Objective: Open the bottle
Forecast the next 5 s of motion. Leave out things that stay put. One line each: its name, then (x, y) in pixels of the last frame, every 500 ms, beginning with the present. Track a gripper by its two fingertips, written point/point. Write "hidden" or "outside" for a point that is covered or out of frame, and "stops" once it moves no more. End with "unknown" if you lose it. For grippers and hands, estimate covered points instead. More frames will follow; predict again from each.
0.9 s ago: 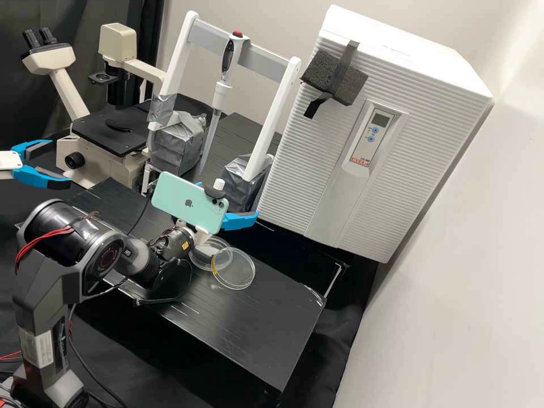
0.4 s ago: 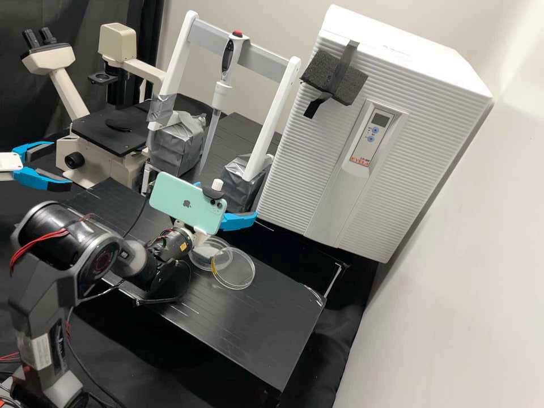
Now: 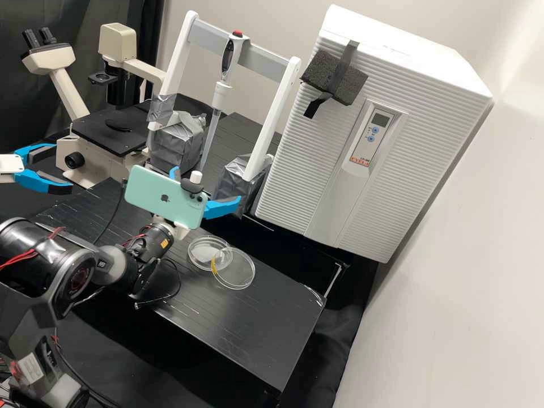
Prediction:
white bottle cap: hidden (185, 196) (185, 196) (185, 196) (185, 196) (185, 196) (185, 196) (185, 196) (184, 193) (182, 187) (180, 182)
robot's right gripper: (241, 202)/(173, 168) (218, 203)/(150, 180) (225, 201)/(158, 177) (202, 192)/(184, 185) (197, 190)/(178, 185) (196, 189)/(177, 184) (191, 184)/(172, 179) (192, 176)/(173, 171) (170, 189)/(149, 186) (172, 203)/(152, 200) (197, 213)/(123, 200)

